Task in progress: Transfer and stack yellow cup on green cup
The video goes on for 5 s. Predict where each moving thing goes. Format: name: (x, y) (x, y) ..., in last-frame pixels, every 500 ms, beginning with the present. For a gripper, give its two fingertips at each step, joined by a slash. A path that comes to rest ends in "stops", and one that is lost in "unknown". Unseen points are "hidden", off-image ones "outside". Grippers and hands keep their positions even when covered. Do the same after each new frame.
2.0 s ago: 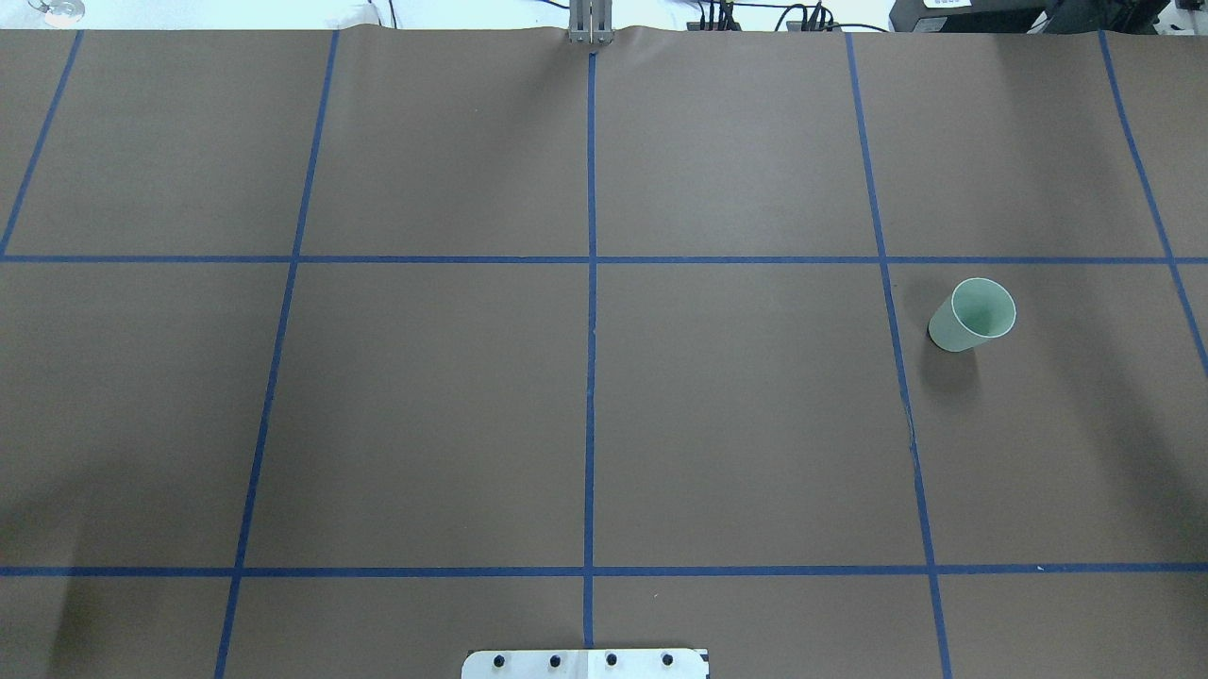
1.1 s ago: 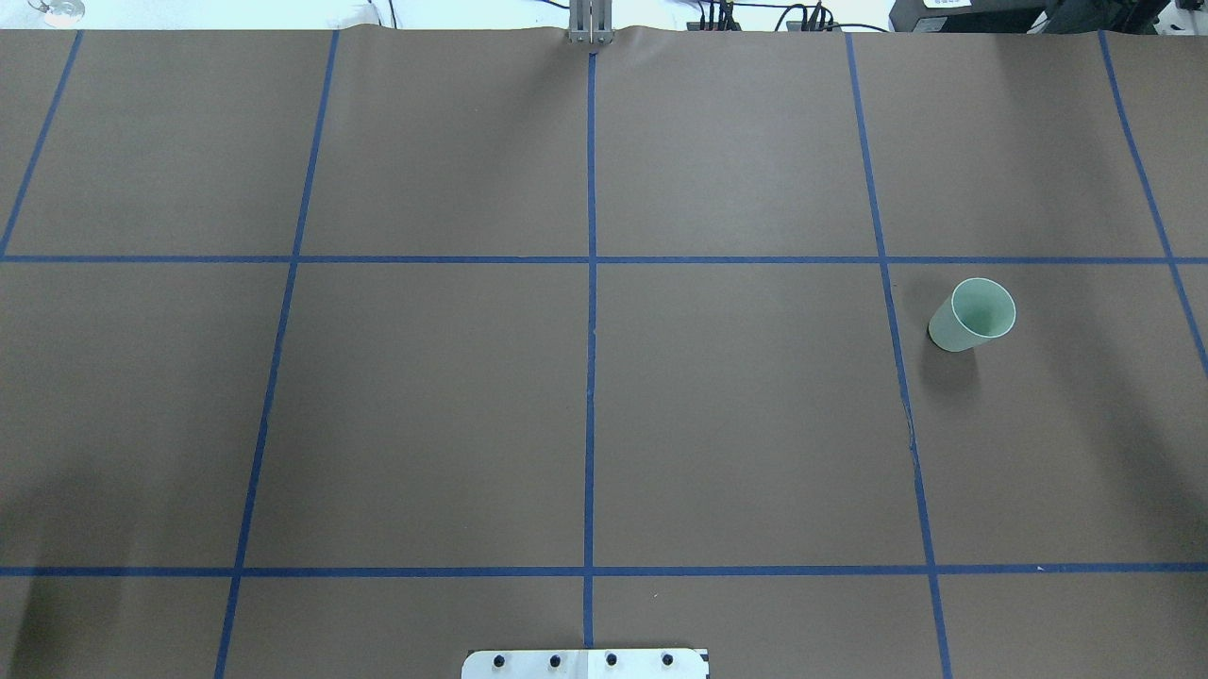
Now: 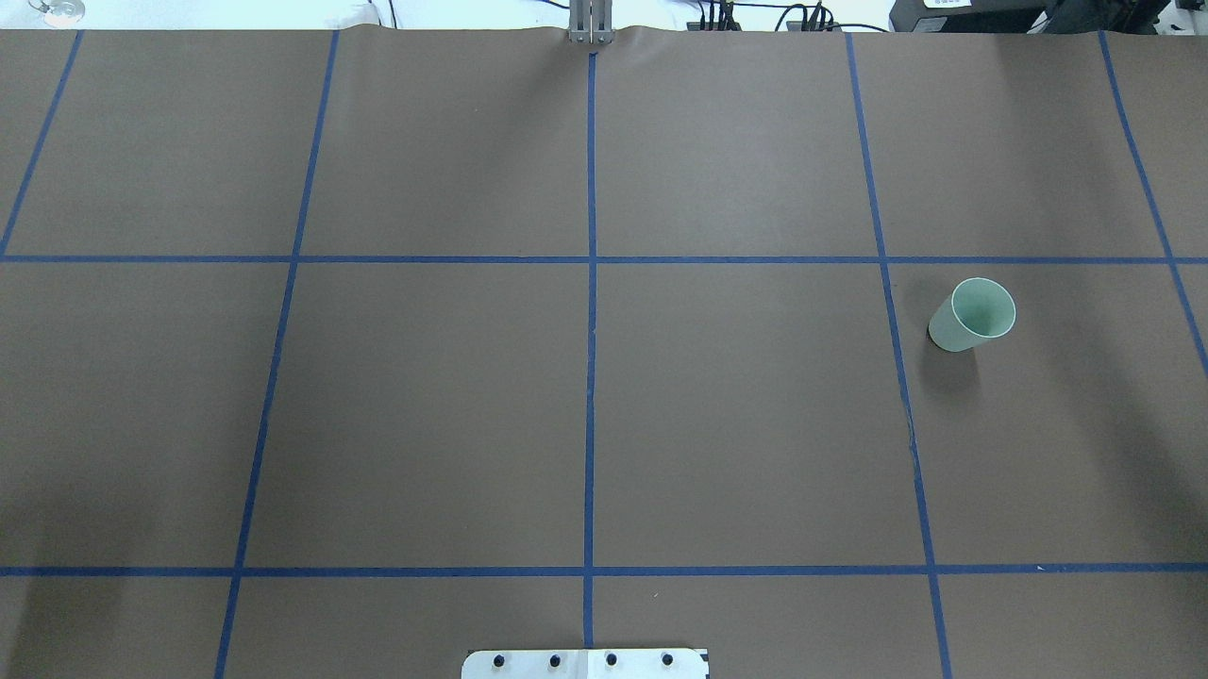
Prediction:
yellow cup: hidden hidden hidden hidden hidden (291, 98) (361, 116) (466, 177) (534, 219) (584, 246) (612, 285)
robot's left gripper: outside outside outside outside outside (175, 107)/(234, 93) (355, 112)/(408, 119) (452, 154)/(498, 176) (522, 218)/(562, 248) (576, 233)/(615, 268) (607, 275)/(643, 315)
robot's right gripper: outside outside outside outside outside outside outside (1161, 213)/outside (999, 165)/(1066, 158) (833, 187)/(899, 182) (704, 247)/(770, 249)

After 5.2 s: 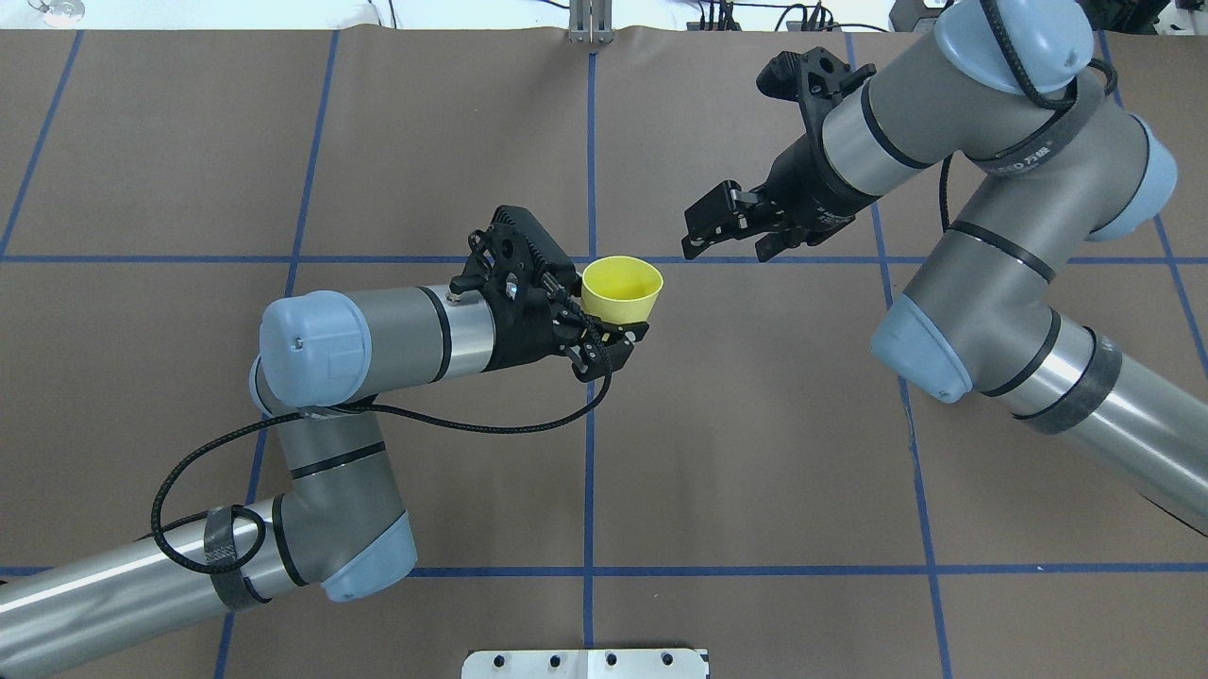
yellow cup: (619, 300) (638, 316) (657, 332) (671, 341) (673, 335) stops
robot's left gripper: (610, 287)/(645, 328) (616, 316)/(648, 358) (646, 332)/(678, 376) (665, 329)/(698, 373) (665, 321)/(698, 364) stops
robot's right gripper: (689, 251)/(756, 253) (680, 252)/(748, 254) (673, 256)/(739, 259) (659, 283)/(723, 283) (659, 299)/(720, 299) (670, 303)/(729, 304) (677, 306)/(728, 308) (679, 310)/(722, 312) (687, 312)/(714, 313) stops

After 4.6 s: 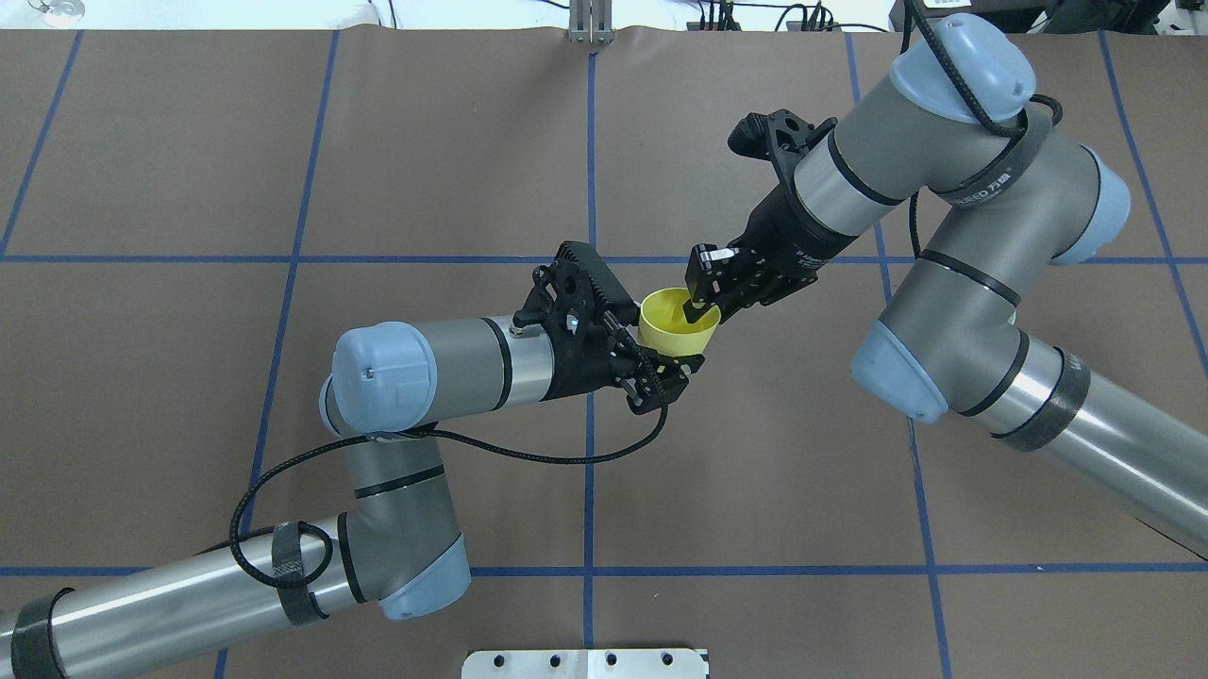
yellow cup: (676, 332) (676, 331) (676, 331) (676, 329) (677, 327) (685, 320) (701, 316) (751, 252) (842, 169) (912, 198) (983, 226)
robot's left gripper: (668, 317)/(701, 360) (668, 316)/(701, 360) (668, 317)/(701, 360) (668, 316)/(702, 360) (659, 308)/(707, 366) (658, 306)/(706, 364) (658, 305)/(707, 362) (649, 294)/(698, 350) (556, 243)/(608, 285) (459, 191)/(521, 223) (411, 171)/(481, 194)
robot's right gripper: (689, 315)/(714, 316) (692, 317)/(711, 317) (698, 319)/(712, 319) (704, 319)/(708, 320) (704, 318)/(707, 319) (711, 311)/(714, 311) (727, 306)/(730, 306) (775, 241)/(778, 241) (883, 154)/(885, 154) (972, 170)/(975, 170) (1025, 212)/(1028, 211)

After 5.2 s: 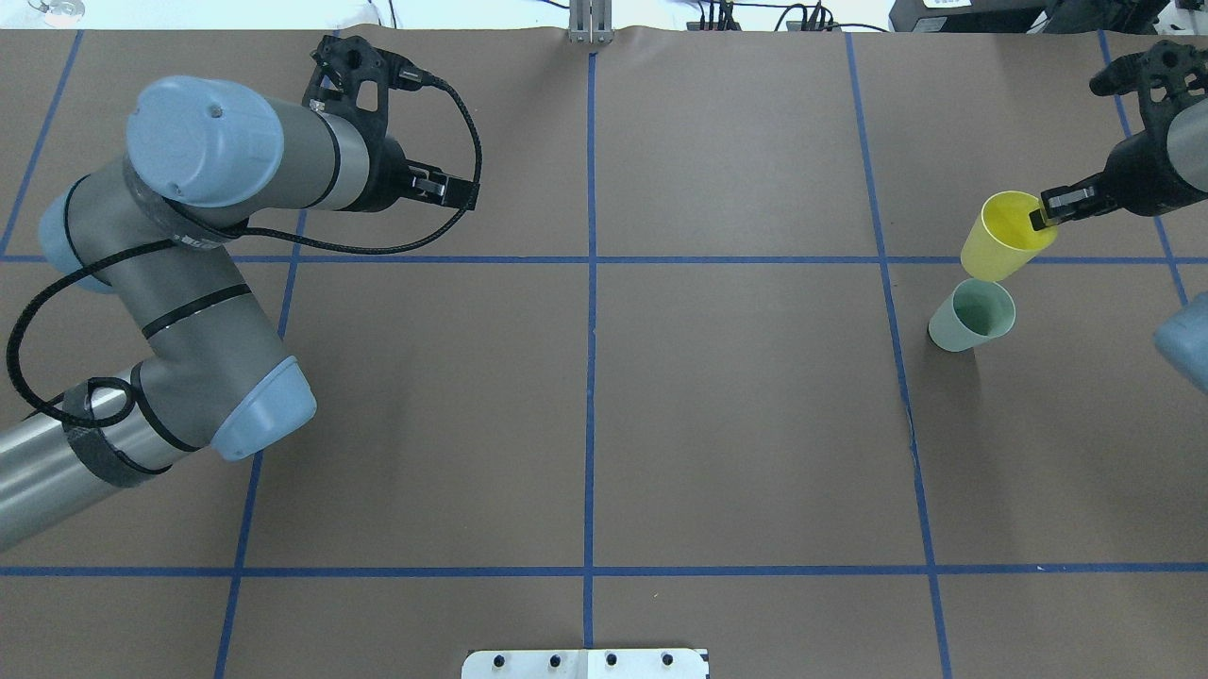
yellow cup: (1006, 236) (1005, 254) (1003, 273) (1000, 289) (993, 297) (985, 306) stops
robot's left gripper: (401, 170)/(472, 192) (392, 169)/(462, 191) (386, 163)/(457, 184) (386, 162)/(456, 184) (385, 163)/(456, 184) (385, 162)/(455, 183) (381, 158)/(452, 178) (318, 123)/(389, 148) (142, 62)/(215, 106) outside/(35, 86) outside
robot's right gripper: (1035, 221)/(1038, 220) (1037, 243)/(1040, 242) (1024, 263)/(1027, 262) (1031, 271)/(1034, 271) (1026, 275)/(1029, 275) (1019, 280)/(1023, 279) (1004, 281)/(1035, 274) (995, 280)/(1061, 264) (1045, 256)/(1114, 242) (1151, 241)/outside outside

